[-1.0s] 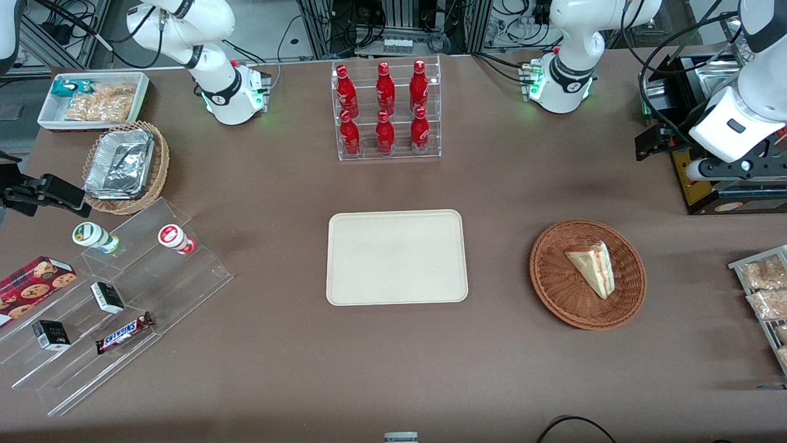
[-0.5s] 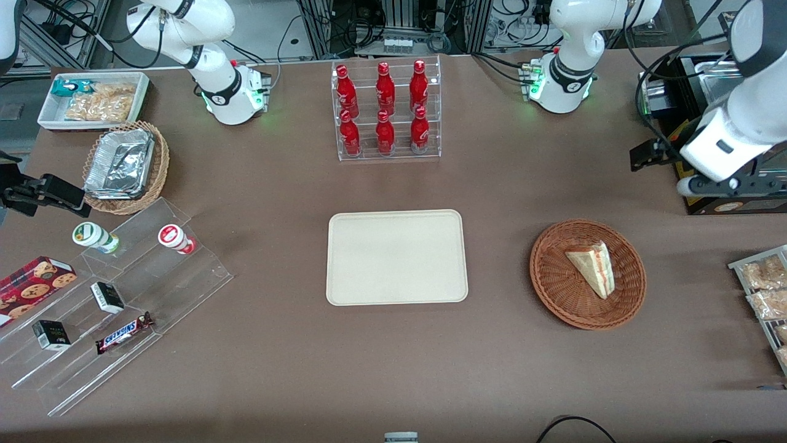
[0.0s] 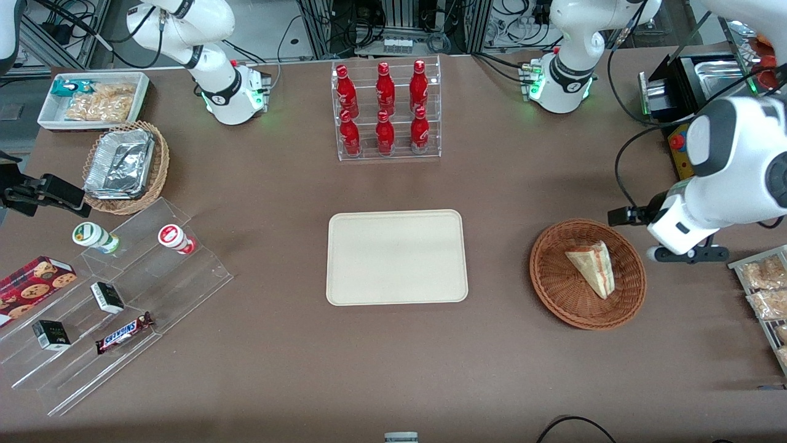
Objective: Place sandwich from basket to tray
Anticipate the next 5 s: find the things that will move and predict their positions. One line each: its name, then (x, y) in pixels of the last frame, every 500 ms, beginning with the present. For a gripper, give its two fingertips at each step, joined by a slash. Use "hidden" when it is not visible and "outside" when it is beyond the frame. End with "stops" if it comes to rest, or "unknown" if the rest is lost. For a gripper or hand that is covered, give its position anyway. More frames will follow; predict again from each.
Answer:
wrapped triangular sandwich: (594, 267) (594, 267) (594, 267) (571, 265) (542, 263) (512, 260) (453, 263) (416, 262) (402, 263) stops
gripper: (612, 223)/(652, 222) (594, 249)/(628, 242) (585, 265)/(611, 249) (586, 264)/(599, 255) (592, 241)/(598, 238) (518, 241)/(524, 240) (449, 248)/(454, 246) (405, 248)/(410, 247) (396, 253)/(410, 250) (395, 242)/(431, 235) (452, 246)/(488, 232)

